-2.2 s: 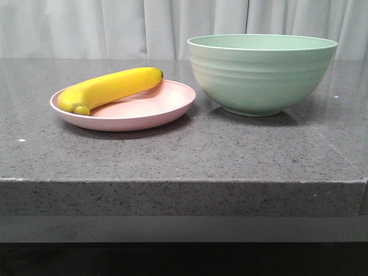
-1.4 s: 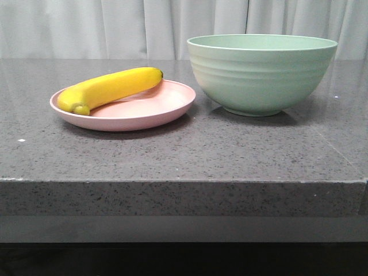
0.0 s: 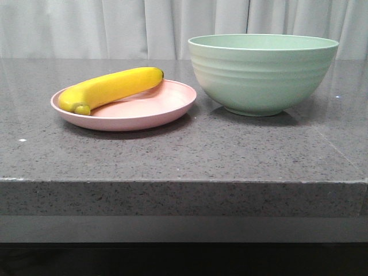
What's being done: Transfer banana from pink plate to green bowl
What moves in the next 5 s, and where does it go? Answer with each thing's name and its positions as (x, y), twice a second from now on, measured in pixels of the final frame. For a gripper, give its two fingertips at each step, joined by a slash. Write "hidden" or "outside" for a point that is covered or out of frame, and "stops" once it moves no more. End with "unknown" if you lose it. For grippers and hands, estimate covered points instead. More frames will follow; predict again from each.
yellow banana: (109, 89) (109, 89) (109, 89) (109, 89) (109, 89) (110, 87) (118, 80) (112, 50) (92, 37) (97, 82) (98, 80)
left gripper: outside outside (0, 0)/(53, 10) (34, 53)/(87, 62) (62, 93)/(115, 102) (70, 95)/(121, 108) (78, 88)/(117, 101) (64, 58)/(105, 74) (34, 47)/(85, 65) (35, 95)/(89, 114) (37, 94)/(92, 113)

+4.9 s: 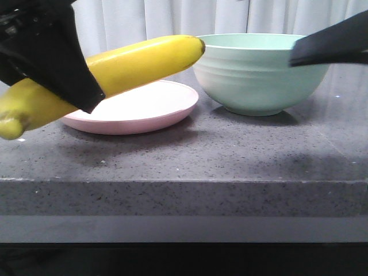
yellow banana: (98, 80) (98, 81) (97, 81) (94, 85) (86, 100) (84, 105) (84, 85) (158, 13) (244, 1) (266, 23) (267, 32)
left gripper: (37, 94)/(92, 113) (37, 94)/(91, 113) (36, 95)/(90, 114) (32, 97)/(88, 116) (28, 101)/(91, 117) (40, 103)/(103, 112) outside outside outside outside outside
right gripper: (238, 0)/(290, 62) (146, 20)/(204, 80) (114, 40)/(169, 88) (110, 48)/(157, 87) (108, 51)/(149, 85) (103, 51)/(141, 82) (100, 30)/(140, 62) outside outside (269, 0)/(297, 6) (266, 4)/(295, 12)

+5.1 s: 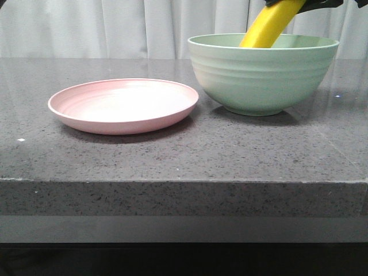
yellow banana: (267, 33) (267, 56) stops

